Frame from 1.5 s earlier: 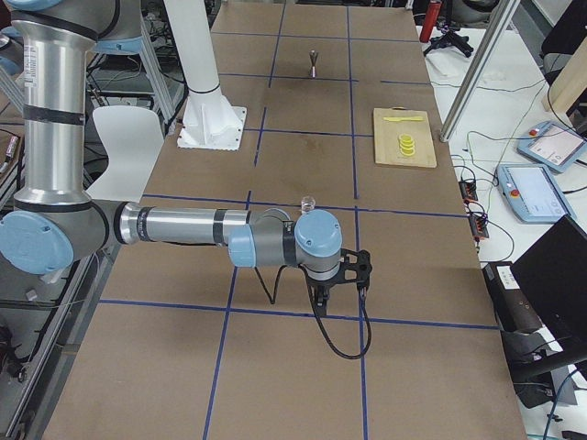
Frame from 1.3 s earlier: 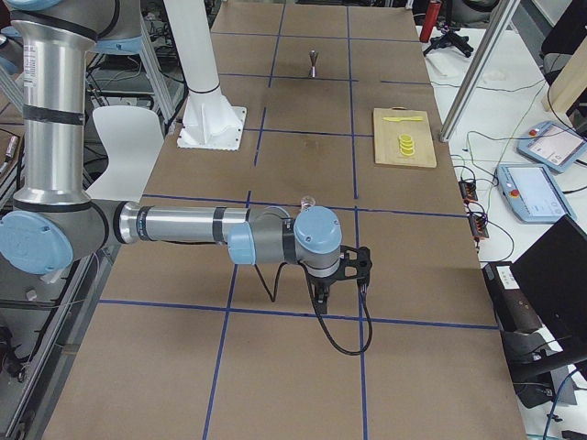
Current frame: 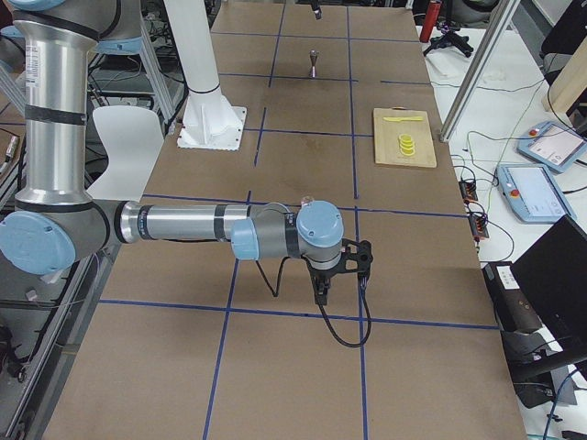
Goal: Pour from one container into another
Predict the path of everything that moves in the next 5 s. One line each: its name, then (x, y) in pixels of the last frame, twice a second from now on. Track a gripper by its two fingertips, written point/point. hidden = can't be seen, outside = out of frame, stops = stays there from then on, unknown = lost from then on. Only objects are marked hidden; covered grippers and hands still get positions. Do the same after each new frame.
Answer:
robot's left gripper: (318, 18)/(318, 23) (295, 43)/(297, 49) (292, 45)/(295, 53) (296, 54)/(299, 61) (301, 59)/(305, 67) (306, 59)/(309, 67) (309, 59)/(311, 68) (311, 64)/(313, 72) (314, 63)/(315, 69) stops
robot's right gripper: (326, 263)/(323, 296) (328, 250)/(325, 282) (318, 232)/(313, 262) (315, 218)/(311, 246) (313, 196)/(308, 223) stops

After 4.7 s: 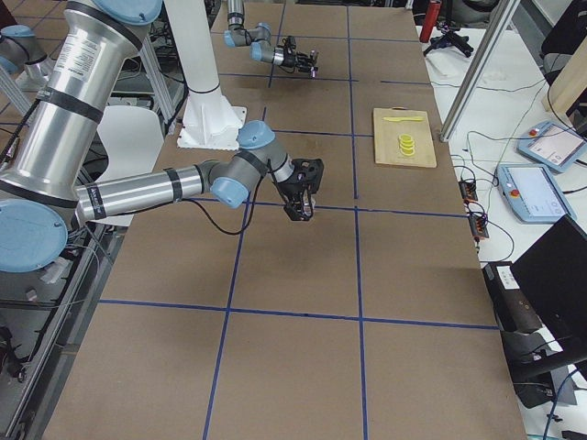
steel jigger: (314, 63) (314, 63) (314, 63) (314, 63) (314, 63) (314, 63) (314, 60) (315, 58) (316, 55) (318, 54) (321, 53)
robot's left gripper: (315, 64)/(317, 71) (317, 63)/(319, 70) (319, 63)/(320, 69) (319, 64)/(320, 69) (319, 65)/(321, 69) (320, 66)/(321, 68) (321, 63)/(321, 65) (321, 59)/(322, 60) (322, 61)/(323, 63) (328, 58)/(327, 60) (329, 60)/(328, 61)
robot's right gripper: (313, 195)/(306, 220) (313, 195)/(307, 220) (313, 195)/(306, 220) (313, 195)/(306, 220) (313, 196)/(306, 221) (312, 196)/(306, 221) (313, 194)/(306, 219) (313, 190)/(307, 215) (313, 185)/(308, 210) (315, 184)/(310, 208) (303, 176)/(301, 197)

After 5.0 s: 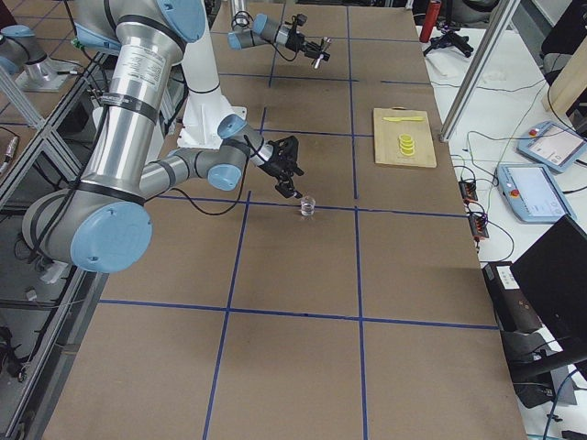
steel jigger: (321, 53) (321, 58) (320, 63) stops
robot's left gripper: (329, 60)/(328, 61) (328, 63)/(327, 64) (327, 69)/(327, 70) stops
robot's right gripper: (302, 176)/(300, 196) (298, 171)/(298, 191) (301, 175)/(301, 194) (300, 183)/(300, 201) (302, 188)/(301, 206) (305, 192)/(303, 210) (306, 197)/(304, 214) (309, 200)/(307, 217) (309, 200)/(308, 217) stops

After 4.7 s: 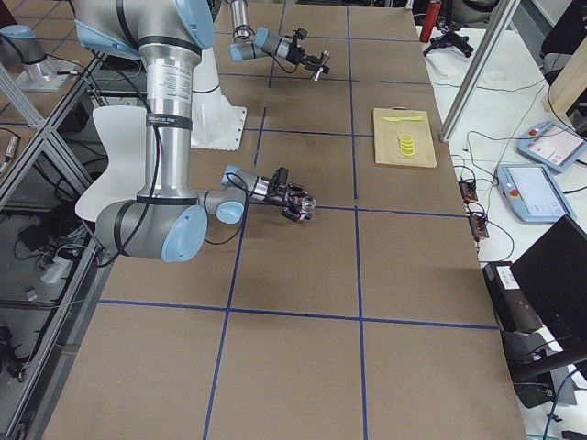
small clear glass cup: (307, 206) (307, 206) (307, 206) (308, 206) (308, 206) (309, 199) (310, 185) (313, 165) (316, 143) (319, 121) (320, 110)
steel jigger: (321, 65) (321, 65) (321, 65) (321, 65) (321, 65) (321, 65) (320, 66) (314, 72) (307, 79) (300, 86) (298, 91)
robot's left gripper: (328, 73)/(327, 74) (328, 73)/(327, 74) (328, 73)/(327, 74) (328, 73)/(327, 74) (328, 73)/(327, 74) (328, 72)/(327, 74) (328, 73)/(327, 74) (316, 88)/(315, 89) (308, 97)/(305, 98) (302, 98)/(299, 99) (304, 106)/(300, 107)
robot's right gripper: (313, 200)/(311, 217) (315, 202)/(313, 214) (314, 201)/(313, 214) (314, 201)/(313, 215) (313, 202)/(312, 215) (314, 201)/(313, 211) (314, 184)/(315, 193) (314, 161)/(316, 169) (314, 133)/(318, 140) (319, 118)/(325, 123) (322, 109)/(328, 114)

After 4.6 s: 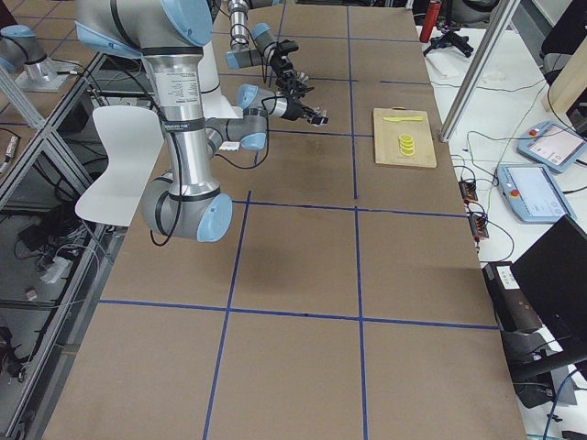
small clear glass cup: (319, 116) (320, 108) (321, 100) stops
steel jigger: (298, 87) (298, 93) (299, 98) (301, 101) (304, 103) (307, 104) stops
robot's left gripper: (303, 99)/(299, 100) (304, 108)/(301, 109) (305, 114)/(302, 115) (309, 114)/(305, 115) (314, 114)/(310, 115) (315, 118)/(311, 119) stops
robot's right gripper: (321, 116)/(327, 121) (322, 108)/(328, 112) (322, 99)/(330, 102) (323, 98)/(330, 100) (323, 102)/(330, 102) (323, 102)/(331, 102) (323, 104)/(331, 104) (324, 104)/(332, 103) (325, 104)/(333, 102) (325, 103)/(333, 100) (323, 102)/(331, 98)

